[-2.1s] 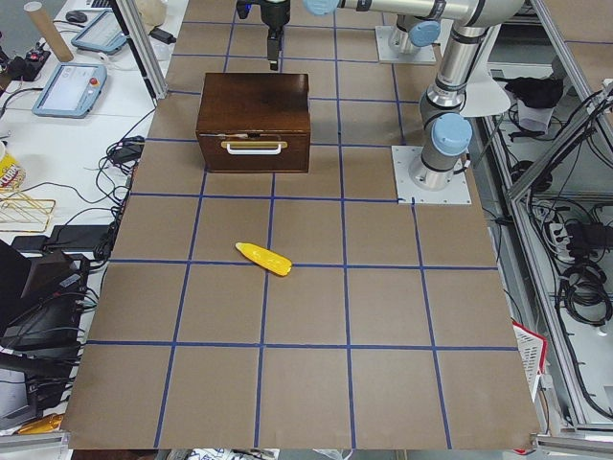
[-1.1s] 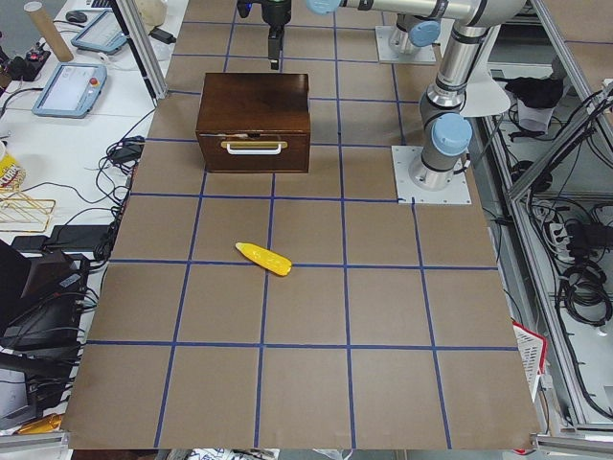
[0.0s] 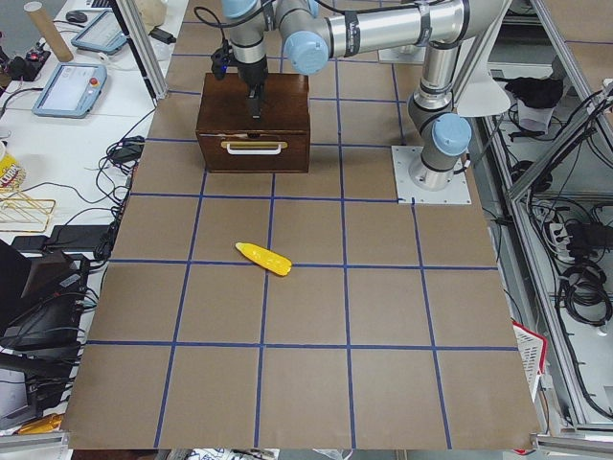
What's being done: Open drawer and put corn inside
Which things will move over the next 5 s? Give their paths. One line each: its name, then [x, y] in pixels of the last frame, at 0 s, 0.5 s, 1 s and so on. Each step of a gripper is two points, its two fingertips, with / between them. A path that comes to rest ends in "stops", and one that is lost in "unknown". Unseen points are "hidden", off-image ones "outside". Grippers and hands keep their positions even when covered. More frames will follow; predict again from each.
robot's left gripper: [260, 117]/[263, 95] [251, 152]/[256, 128] [250, 169]/[256, 144] [250, 171]/[256, 146] [255, 179]/[259, 153] stops

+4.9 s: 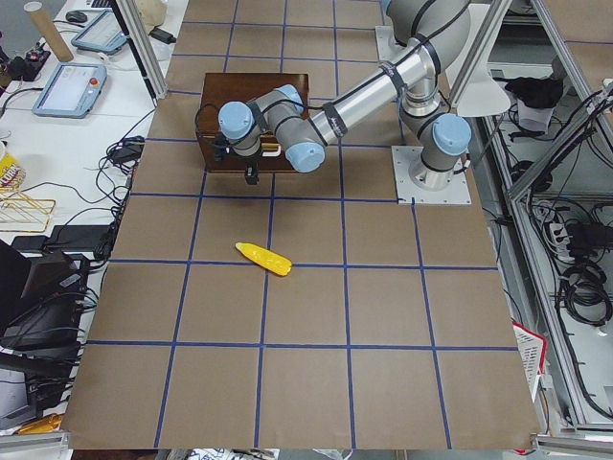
wooden drawer with white handle: [254, 145] [254, 147] [254, 149] [254, 152] [254, 157] [254, 160] [254, 163] stops
robot's left gripper: [256, 180]/[258, 154] [255, 182]/[257, 156] [256, 186]/[257, 160] [256, 191]/[257, 165] [257, 198]/[258, 172] [260, 205]/[259, 178] [260, 212]/[259, 185] [260, 217]/[259, 189] [259, 216]/[258, 188] [263, 234]/[272, 207] [260, 252]/[274, 228]

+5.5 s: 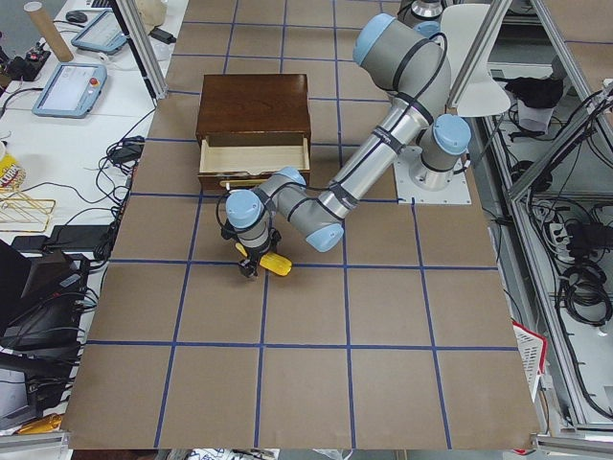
yellow corn cob: [264, 259] [264, 259] [262, 253] [254, 237] [246, 220] [241, 202] [242, 183] [243, 163] [245, 150] [250, 157] [255, 164]
robot's left gripper: [255, 273]/[273, 252] [261, 274]/[279, 253] [263, 272]/[277, 256] [264, 268]/[271, 260] [255, 249]/[261, 243] [242, 201]/[247, 195] [238, 154]/[241, 148] [251, 152]/[251, 146] [256, 154]/[255, 148] [258, 159]/[257, 145] [258, 145]/[259, 123]

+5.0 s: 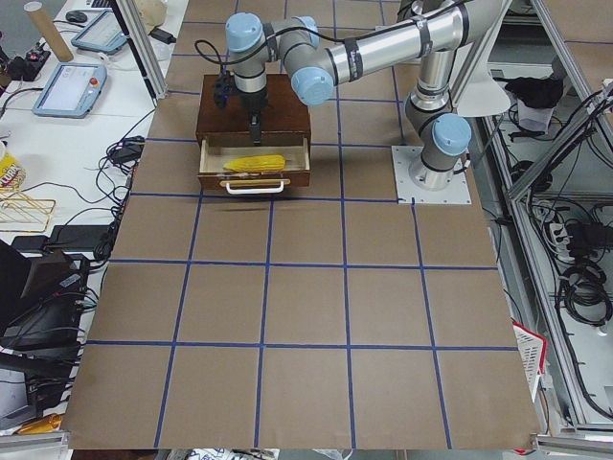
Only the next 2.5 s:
robot's left gripper: [258, 146]/[259, 123] [265, 97]/[270, 77] [274, 76]/[280, 58] [279, 73]/[283, 54] stops

